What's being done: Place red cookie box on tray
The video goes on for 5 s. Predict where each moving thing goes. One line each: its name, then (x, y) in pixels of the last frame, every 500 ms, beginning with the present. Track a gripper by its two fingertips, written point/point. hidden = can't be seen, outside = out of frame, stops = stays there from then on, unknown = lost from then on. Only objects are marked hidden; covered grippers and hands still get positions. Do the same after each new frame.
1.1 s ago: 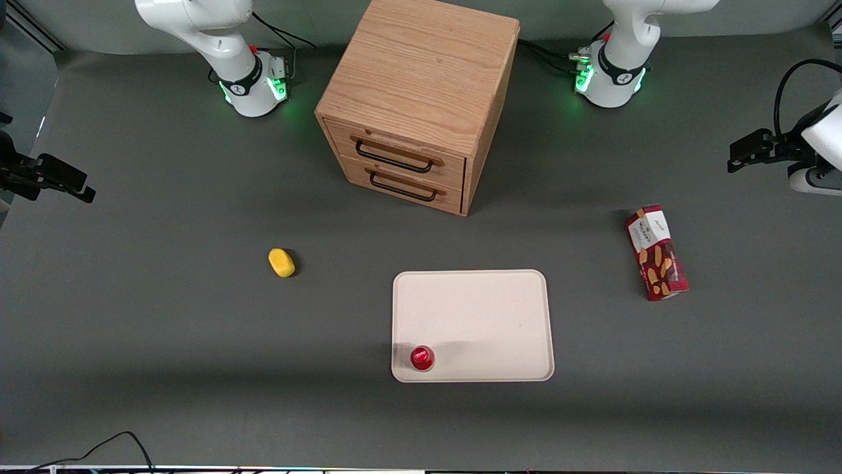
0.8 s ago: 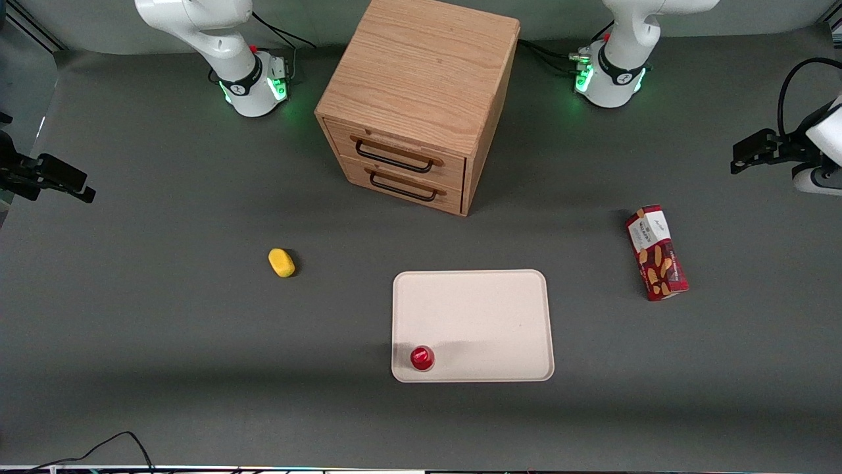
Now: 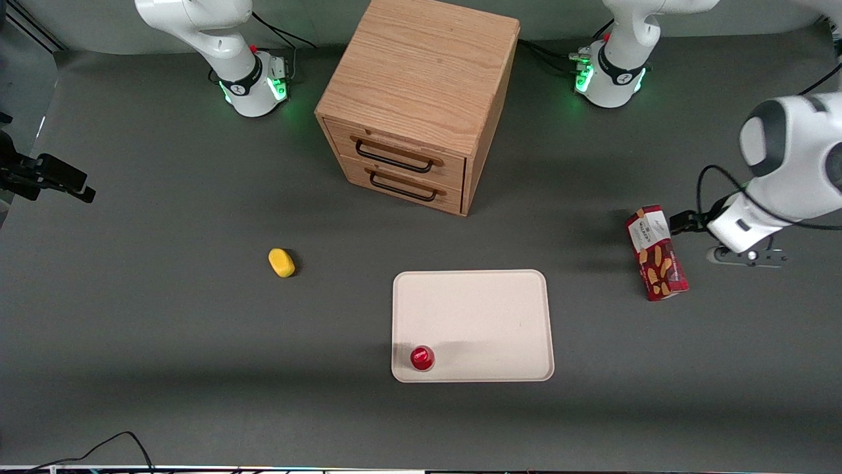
red cookie box: (657, 253) (657, 253) (653, 242) (647, 226) (575, 229) (523, 286) (516, 315) (514, 318) (522, 317) (539, 312) (539, 312)
gripper: (675, 231)/(718, 233) (647, 256)/(684, 254) (652, 260)/(667, 259) (653, 238)/(656, 238) (593, 220)/(595, 220) (525, 298)/(527, 297) (524, 320)/(526, 319) (521, 325)/(523, 325) (520, 315)/(549, 306) (580, 250)/(627, 241) (613, 232)/(663, 226)

